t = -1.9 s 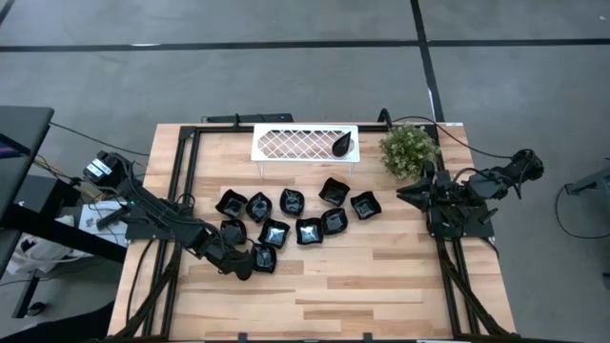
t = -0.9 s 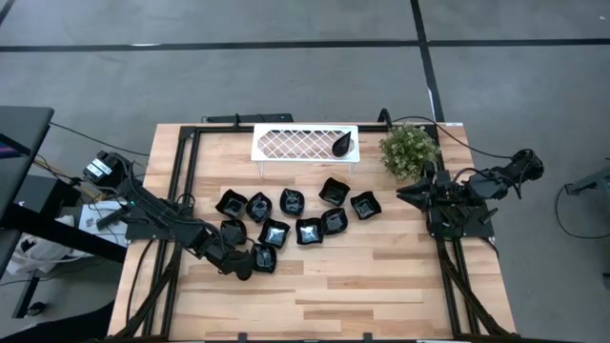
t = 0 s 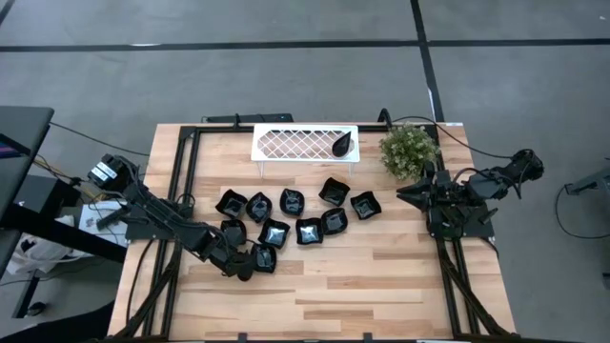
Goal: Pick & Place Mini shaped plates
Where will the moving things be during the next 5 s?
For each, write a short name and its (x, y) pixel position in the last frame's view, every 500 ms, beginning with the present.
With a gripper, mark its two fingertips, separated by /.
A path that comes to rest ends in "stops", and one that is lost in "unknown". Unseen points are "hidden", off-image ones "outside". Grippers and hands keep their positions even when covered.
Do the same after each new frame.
black teardrop plate: (242, 264) (244, 265) (252, 259) (259, 253) (270, 220) (293, 190) (310, 180) (307, 169) (304, 172) stops
left gripper: (245, 259)/(240, 266) (245, 261)/(243, 265) (251, 252)/(250, 256) (258, 244)/(257, 247) (268, 213)/(267, 217) (289, 185)/(289, 188) (306, 174)/(306, 178) (303, 163)/(304, 167) (300, 167)/(302, 171) stops
right gripper: (396, 191)/(396, 195) (396, 191)/(396, 195) (397, 189)/(397, 194) (397, 188)/(398, 193) (400, 184)/(400, 189) (397, 181)/(397, 186) (379, 182)/(379, 187) (351, 180)/(350, 186) (328, 169)/(326, 176) (318, 167)/(315, 178) (313, 168)/(311, 180)

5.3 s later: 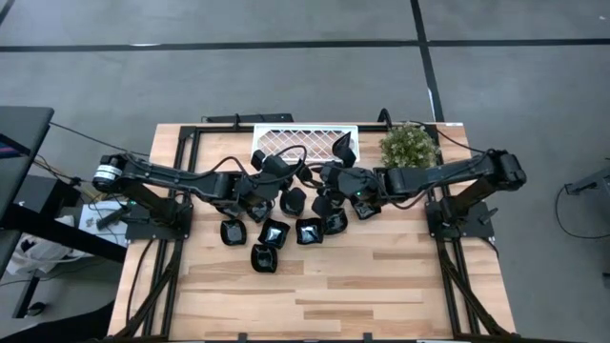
black teardrop plate: (303, 172) (304, 172) (304, 172) (305, 171) (305, 171) (308, 174) (310, 170) (314, 155) (321, 145) (329, 143) (337, 142)
left gripper: (298, 167)/(300, 171) (299, 167)/(301, 171) (299, 167)/(301, 171) (299, 167)/(301, 171) (298, 165)/(302, 171) (294, 160)/(301, 171) (284, 155)/(295, 168) (261, 161)/(272, 170) (243, 169)/(252, 178) (233, 174)/(239, 186) (223, 174)/(227, 187)
right gripper: (310, 169)/(309, 181) (308, 168)/(308, 178) (307, 167)/(306, 175) (306, 166)/(305, 171) (306, 168)/(305, 171) (307, 169)/(306, 173) (310, 165)/(309, 169) (316, 150)/(315, 154) (325, 141)/(324, 145) (334, 140)/(333, 144) (342, 139)/(341, 143)

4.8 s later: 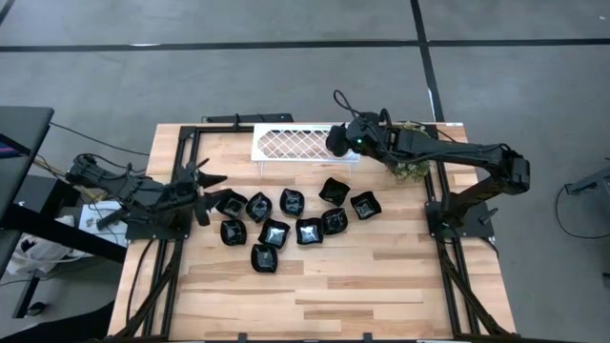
right gripper: (339, 139)/(338, 143) (344, 140)/(343, 143) (345, 141)/(344, 145) (345, 142)/(344, 146) (344, 142)/(343, 146) (344, 142)/(343, 146) (345, 142)/(343, 147) (350, 143)/(344, 149) (351, 141)/(342, 148) (352, 139)/(343, 146) (349, 149)/(341, 155)

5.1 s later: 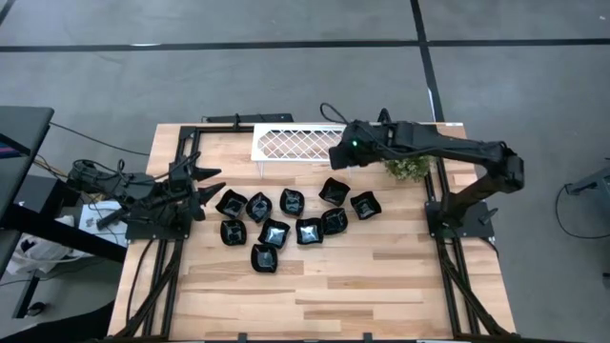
right gripper: (349, 151)/(340, 157) (352, 175)/(344, 183) (354, 195)/(348, 204) (352, 201)/(346, 211) (362, 212)/(356, 221) (358, 215)/(355, 227) (351, 225)/(349, 236) (344, 234)/(344, 246) (342, 238)/(342, 249) (348, 232)/(348, 244) (356, 224)/(358, 236)

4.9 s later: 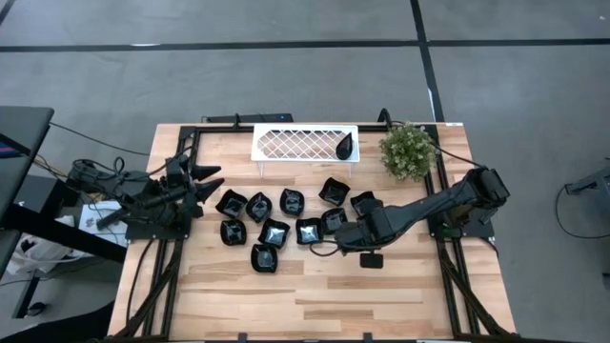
right gripper: (356, 226)/(356, 237) (360, 219)/(363, 231) (369, 203)/(372, 214) (366, 204)/(369, 215) (363, 204)/(366, 216) stops

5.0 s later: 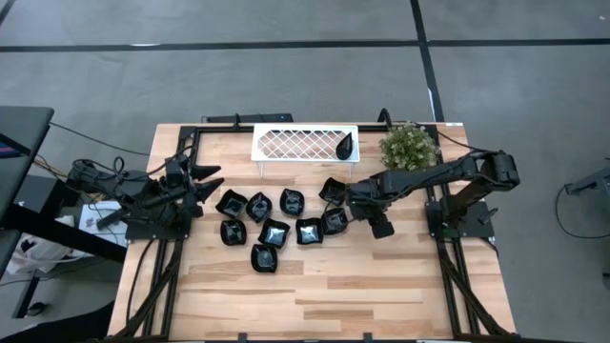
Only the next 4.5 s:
black wavy square plate: hidden hidden hidden (364, 205) (364, 205) (362, 204) (359, 203) (350, 208) (326, 214) (316, 210)
right gripper: (360, 201)/(364, 212) (361, 202)/(365, 213) (362, 204)/(365, 214) (363, 205)/(366, 215) (364, 208)/(366, 213) (364, 208)/(364, 212) (361, 207)/(362, 210) (353, 211)/(354, 215) (331, 216)/(332, 220) (321, 212)/(323, 215)

